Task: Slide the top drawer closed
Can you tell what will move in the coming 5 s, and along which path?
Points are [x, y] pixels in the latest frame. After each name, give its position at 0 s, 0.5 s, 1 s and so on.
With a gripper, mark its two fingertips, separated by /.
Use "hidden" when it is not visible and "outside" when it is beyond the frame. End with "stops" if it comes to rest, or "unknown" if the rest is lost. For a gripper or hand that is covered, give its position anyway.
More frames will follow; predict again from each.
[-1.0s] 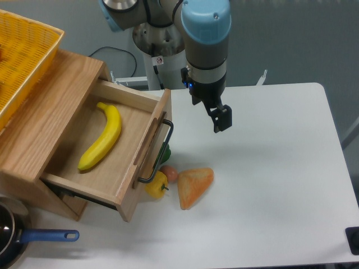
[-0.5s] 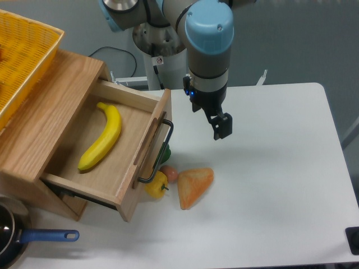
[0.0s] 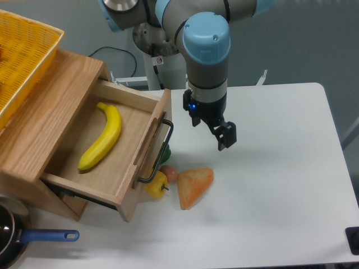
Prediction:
wooden drawer with black handle: [114, 147] [114, 147] [113, 147] [111, 146] [110, 146] [106, 144] [99, 142] [92, 140] [86, 139] [81, 137] [77, 136]
yellow banana: [104, 137] [104, 137] [104, 137] [102, 136] [101, 136] [97, 135] [87, 132] [78, 129] [69, 126] [63, 124] hidden
gripper: [222, 148]/[198, 127] [225, 153]/[195, 137] [225, 155]/[192, 144] [207, 160]/[175, 147] [206, 157]/[174, 144] [197, 155]/[165, 142] [182, 156]/[150, 143] [173, 154]/[142, 139] [162, 152]/[131, 136] [155, 152]/[124, 136] [149, 151]/[119, 135]

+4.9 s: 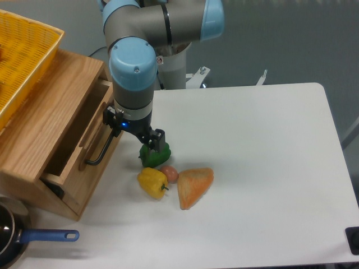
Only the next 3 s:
wooden drawer with black handle: [77, 136] [74, 134] [71, 134] [69, 133] stops
gripper: [150, 151]/[120, 135] [144, 150]/[114, 133] [140, 148]/[110, 131] [136, 147]/[106, 130] [134, 147]/[105, 130] [153, 148]/[122, 133] [189, 151]/[167, 126]

